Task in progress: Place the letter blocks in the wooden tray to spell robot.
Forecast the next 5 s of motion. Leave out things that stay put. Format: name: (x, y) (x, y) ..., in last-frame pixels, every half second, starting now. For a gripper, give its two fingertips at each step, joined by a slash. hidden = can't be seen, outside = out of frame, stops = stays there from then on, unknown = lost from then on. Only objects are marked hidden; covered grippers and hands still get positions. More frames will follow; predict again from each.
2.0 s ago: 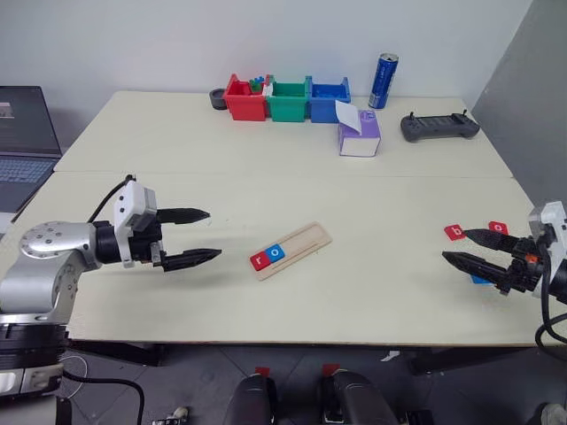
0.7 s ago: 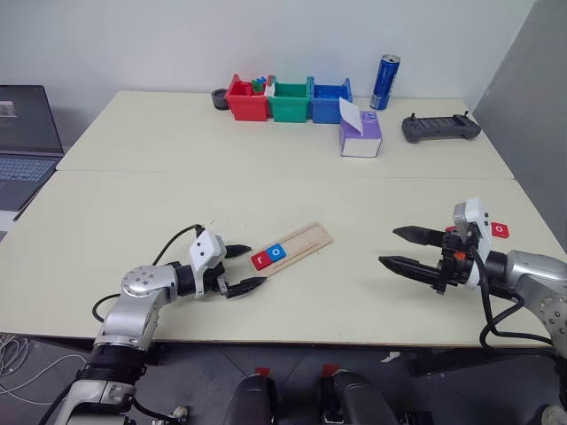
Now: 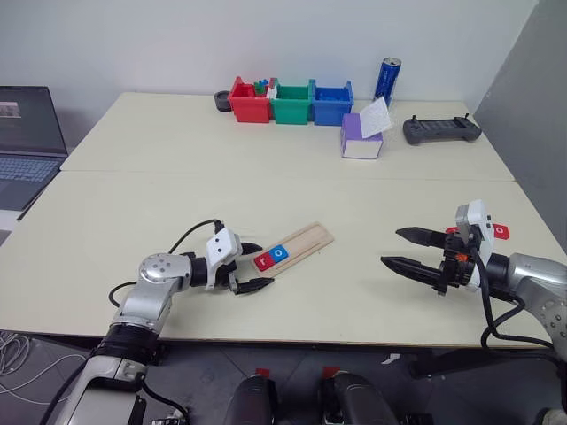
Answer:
wooden tray: (293, 251) (299, 252) (333, 281) (346, 282) (353, 281) (355, 282) (355, 282) (353, 281) stops
red letter r block: (264, 261) (272, 258) (301, 274) (315, 274) (321, 274) (323, 274) (323, 274) (321, 274) stops
blue letter o block: (278, 253) (288, 253) (319, 275) (332, 275) (338, 274) (341, 275) (341, 275) (339, 275) stops
red letter o block: (501, 231) (501, 233) (509, 238) (508, 237) (509, 237) (507, 236) (506, 236) (503, 234) (502, 233) hidden hidden
left gripper: (263, 249)/(275, 280) (267, 248)/(275, 277) (299, 261)/(297, 294) (314, 261)/(310, 294) (319, 261)/(316, 294) (321, 262)/(320, 295) (318, 254)/(315, 291) (257, 228)/(257, 267) (238, 224)/(239, 264) (238, 223)/(236, 263) (237, 225)/(234, 266)
right gripper: (395, 232)/(380, 259) (396, 235)/(380, 262) (411, 276)/(396, 309) (427, 280)/(410, 313) (432, 276)/(415, 310) (432, 273)/(415, 305) (440, 268)/(422, 299) (497, 226)/(464, 240) (496, 227)/(461, 234) (482, 229)/(452, 234) (470, 236)/(444, 242)

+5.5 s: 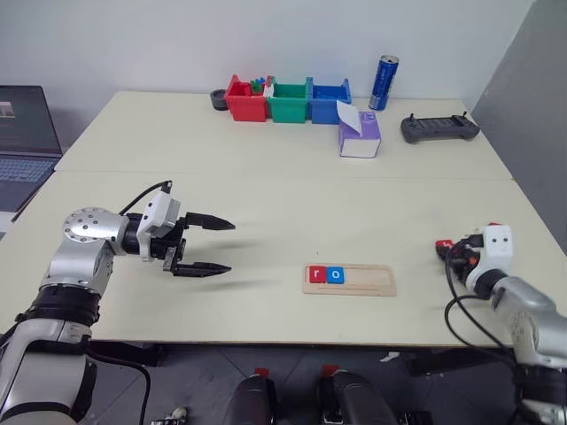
red letter b block: (445, 246) (431, 260) (424, 268) (426, 269) (421, 267) (381, 254) (364, 271) (354, 271) (346, 273) stops
left gripper: (236, 228)/(232, 268) (240, 224)/(237, 264) (241, 225)/(237, 265) (235, 237)/(230, 280) (230, 238)/(225, 282) (231, 238)/(227, 282) (235, 241)/(231, 285) stops
right gripper: (457, 243)/(437, 249) (451, 238)/(423, 248) (446, 232)/(420, 251) (430, 251)/(425, 282) (423, 259)/(423, 279) (383, 245)/(384, 265) (366, 261)/(367, 280) (355, 262)/(356, 281) (348, 263)/(349, 282) stops

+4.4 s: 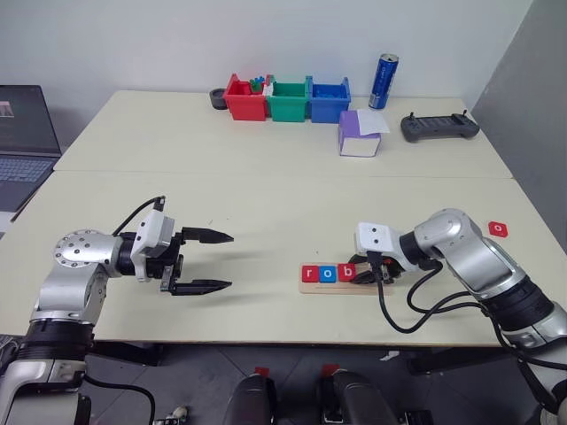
red letter o block: (498, 229) (498, 229) (498, 229) hidden (491, 225) (491, 225) (491, 225) (449, 239) (424, 257) (417, 261) (419, 262)
left gripper: (234, 239)/(233, 283) (234, 239)/(233, 283) (234, 238)/(233, 282) (236, 235)/(235, 279) (240, 230)/(238, 274) (241, 236)/(238, 280) (232, 235)/(230, 279) (240, 229)/(237, 273) (247, 229)/(244, 271) (249, 228)/(246, 270) (246, 235)/(242, 279)
right gripper: (348, 262)/(349, 282) (347, 263)/(348, 283) (346, 261)/(348, 288) (392, 231)/(385, 259) (512, 219)/(482, 223) (501, 220)/(470, 221) (501, 221)/(479, 227) (458, 233)/(438, 239) (434, 251)/(410, 257) (432, 239)/(420, 265) (420, 247)/(422, 278)

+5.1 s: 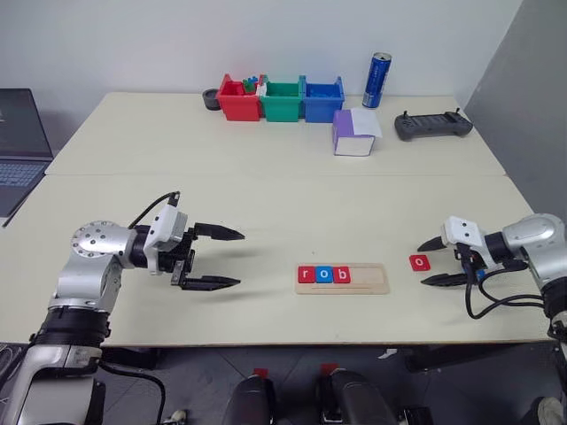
red letter o block: (420, 262) (416, 262) (412, 261) (398, 261) (362, 257) (361, 265) (361, 274) stops
left gripper: (245, 237)/(241, 282) (239, 244)/(235, 289) (239, 245)/(234, 292) stops
right gripper: (416, 250)/(421, 282) (415, 253)/(417, 272) (413, 254)/(414, 271) (399, 252)/(399, 270) (366, 249)/(363, 267) (363, 256)/(361, 275) (362, 264)/(362, 283) (365, 265)/(366, 285) (363, 264)/(363, 284) (366, 259)/(365, 281) (389, 235)/(380, 265)

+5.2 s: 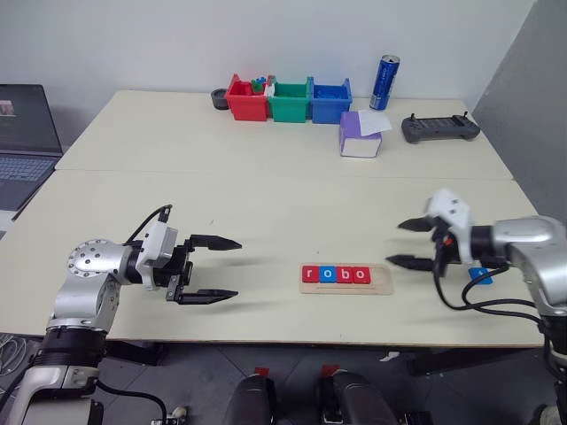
blue letter t block: (480, 275) (479, 275) (472, 274) (444, 271) (411, 266) (410, 266) (410, 266) (399, 254) (388, 255) (381, 274) (378, 273)
left gripper: (242, 246)/(238, 293) (251, 246)/(245, 291) (257, 243)/(251, 287) (258, 242)/(252, 287) (258, 242)/(252, 287) (256, 239)/(250, 285) (245, 243)/(240, 290) stops
right gripper: (398, 226)/(385, 259) (483, 257)/(449, 263) (484, 269)/(457, 274) (455, 263)/(432, 271) (424, 254)/(401, 268) (427, 248)/(425, 282) (409, 245)/(415, 280) (398, 241)/(402, 265) (388, 246)/(390, 264) (380, 263)/(383, 283) (377, 263)/(380, 283)

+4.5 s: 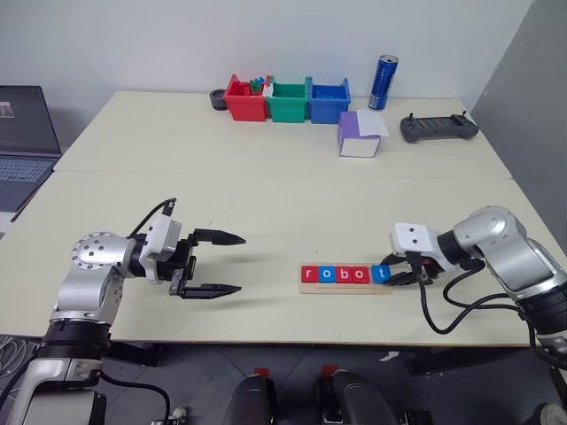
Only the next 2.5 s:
left gripper: (246, 242)/(242, 288) (244, 242)/(240, 288) (243, 242)/(239, 289) (242, 241)/(238, 287) (229, 231)/(229, 277) (212, 219)/(215, 262)
right gripper: (380, 263)/(383, 283) (377, 263)/(380, 283) (374, 263)/(377, 283) (376, 249)/(381, 283) (421, 244)/(422, 282) (475, 252)/(468, 288)

